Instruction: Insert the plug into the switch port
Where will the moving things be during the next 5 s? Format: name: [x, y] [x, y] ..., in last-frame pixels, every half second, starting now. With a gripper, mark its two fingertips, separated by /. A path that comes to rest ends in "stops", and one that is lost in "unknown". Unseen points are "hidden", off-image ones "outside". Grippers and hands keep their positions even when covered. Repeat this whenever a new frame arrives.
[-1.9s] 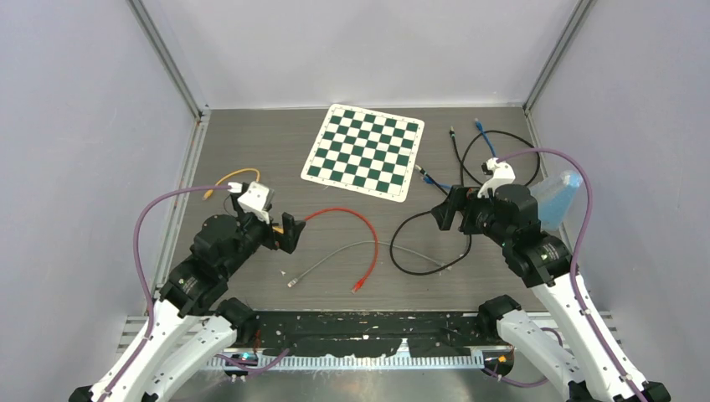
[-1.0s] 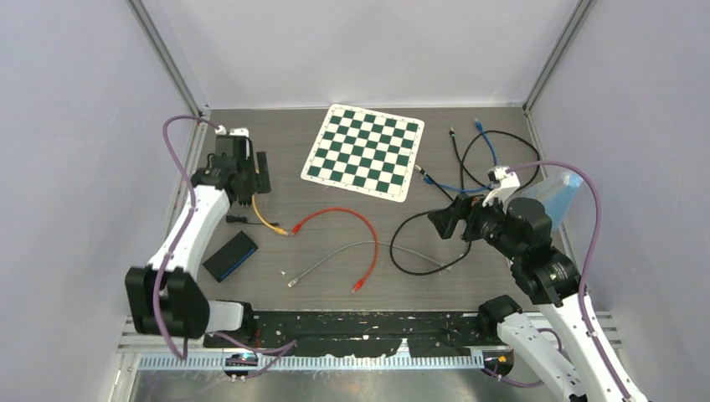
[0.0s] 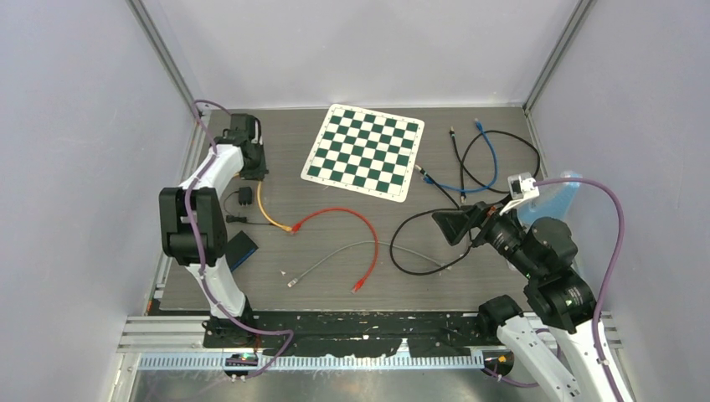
yellow ethernet cable: [257, 197] [286, 204] [323, 216] [337, 216] [338, 207] [360, 177] [365, 171] [369, 172] stops
robot's left gripper: [260, 178]/[260, 178] [265, 158]/[266, 158] [323, 203]/[324, 203] [343, 206]/[343, 207] [343, 204]/[344, 205] [289, 169]/[313, 172] [299, 179]/[315, 173] [314, 181]/[320, 172] [322, 169]/[319, 161] [323, 165]/[315, 158] [329, 164]/[320, 157]
robot's right gripper: [434, 212]/[459, 206] [420, 193]/[444, 193] [390, 166]/[411, 176] [355, 181]/[376, 190] [351, 185]/[354, 186] [373, 169]/[374, 169] [385, 175]/[386, 174] [392, 192]/[392, 191] [399, 183]/[400, 182] stops

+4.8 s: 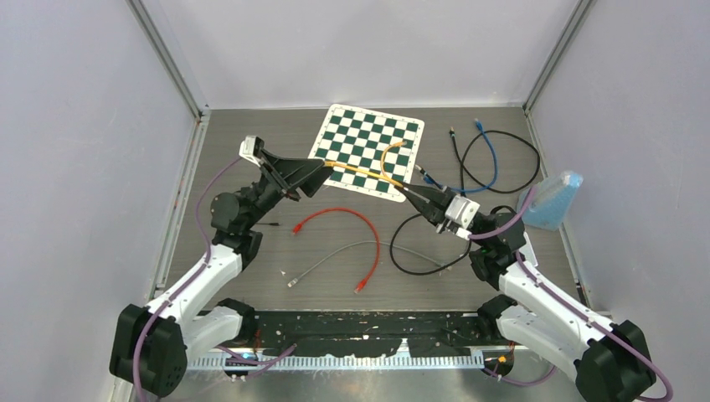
yellow ethernet cable: [374, 167] [372, 174] [367, 184] [353, 206] [353, 207] [356, 211] [372, 208] [398, 196] [412, 211] [418, 219] [421, 213]
black network switch: hidden hidden hidden hidden [231, 255] [231, 255] [231, 255] [231, 255] [231, 255] [234, 254] [245, 254]
robot's left gripper: [331, 167]/[321, 159] [328, 159]/[322, 155] [328, 159]/[327, 159] [339, 172]/[339, 172] [343, 178]/[343, 180] [343, 182]/[344, 184] [297, 166]/[318, 166] [209, 234]/[228, 207] [202, 265]/[212, 234] [204, 266]/[213, 236] [225, 273]/[230, 245]
robot's right gripper: [397, 183]/[397, 182] [397, 195]/[397, 194] [394, 205]/[399, 195] [384, 170]/[396, 153] [353, 190]/[359, 182] [346, 195]/[346, 194] [362, 184]/[363, 183] [391, 173]/[392, 172] [404, 193]/[406, 192] [413, 198]/[414, 196] [410, 196]/[411, 194]

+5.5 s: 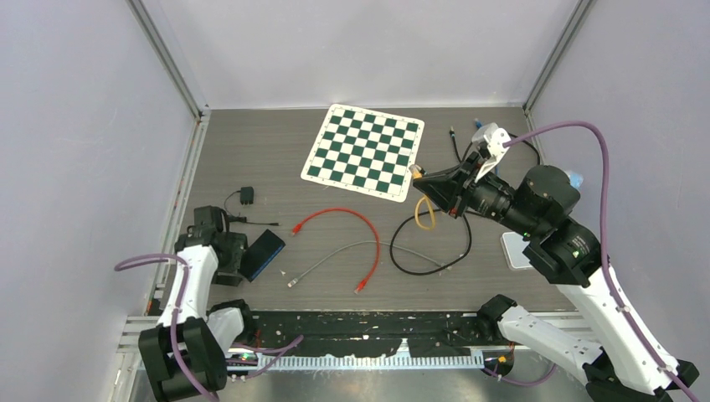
yellow ethernet cable: [424, 203] [426, 205] [427, 206] [429, 208] [401, 220] [375, 240] [360, 248] [345, 248] [341, 247] stops
red ethernet cable: [347, 239] [347, 239] [347, 239] [347, 239] [347, 239] [347, 239] [339, 237] [328, 235] stops
robot's left gripper: [239, 278]/[244, 250] [227, 266]/[233, 239] [230, 267]/[230, 266] [250, 267]/[250, 267] [229, 259]/[239, 238] [233, 265]/[244, 247] [238, 275]/[244, 259] [242, 276]/[246, 264] [243, 276]/[247, 264] [246, 275]/[249, 264] [250, 272]/[251, 268]
robot's right gripper: [416, 179]/[418, 177] [416, 180]/[417, 178] [419, 183]/[421, 181] [419, 184]/[421, 182] [382, 201]/[383, 199] [324, 250]/[325, 248] [297, 272]/[298, 270] [287, 277]/[288, 275] stops

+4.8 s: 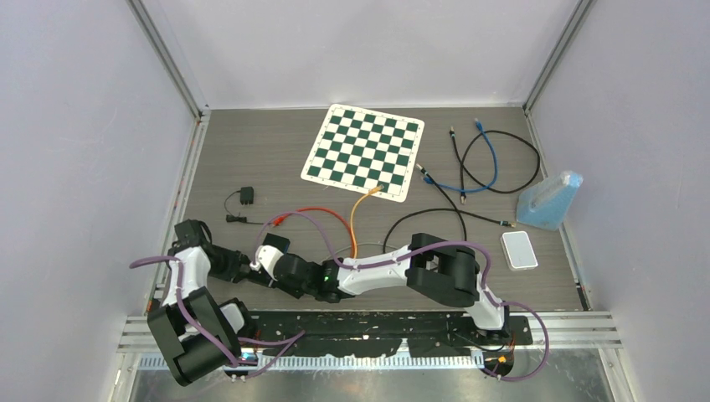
robot's right gripper: [285, 282]/[286, 280] [286, 284]/[287, 282] [287, 286]/[288, 283] [286, 286]/[287, 284] [294, 285]/[295, 283] [302, 286]/[303, 284] [294, 284]/[295, 282] [294, 289]/[295, 287] stops

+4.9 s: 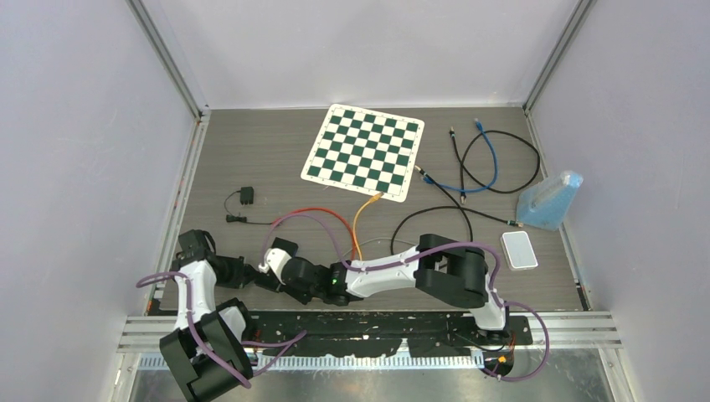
robot's right gripper: [291, 290]/[292, 288] [291, 289]/[292, 287] [292, 287]/[293, 285] [294, 289]/[295, 287] [294, 288]/[295, 286] [294, 287]/[295, 285] [295, 288]/[296, 286] [296, 287]/[297, 285] [294, 284]/[295, 282] [292, 281]/[293, 279] [289, 275]/[289, 273]

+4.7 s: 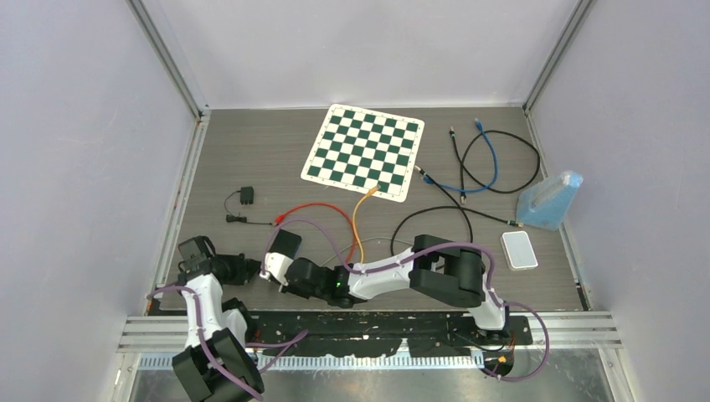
yellow ethernet cable: [336, 248] [338, 246] [340, 242] [343, 237] [345, 237] [346, 237] [345, 235] [344, 242] [339, 242] [328, 246] [327, 247]
black network switch: [282, 255] [280, 253] [279, 247] [280, 239] [277, 236] [274, 233] [274, 233] [272, 240] [265, 242] [261, 253] [261, 254]
robot's left gripper: [262, 265]/[262, 265] [261, 262]/[261, 262] [261, 271]/[262, 251] [263, 259]/[268, 235] [267, 244]/[269, 238] [263, 240]/[265, 233] [262, 240]/[264, 233] [259, 247]/[261, 240] [249, 250]/[251, 241] [239, 280]/[243, 257] [232, 261]/[241, 237]
robot's right gripper: [290, 277]/[291, 275] [287, 275]/[288, 273] [294, 265]/[295, 263] [289, 260]/[290, 258] [288, 257]/[289, 255] [284, 253]/[285, 252] [283, 254]/[284, 252] [295, 246]/[303, 235] [316, 239]/[326, 229] [345, 230]/[356, 222] [345, 230]/[357, 222]

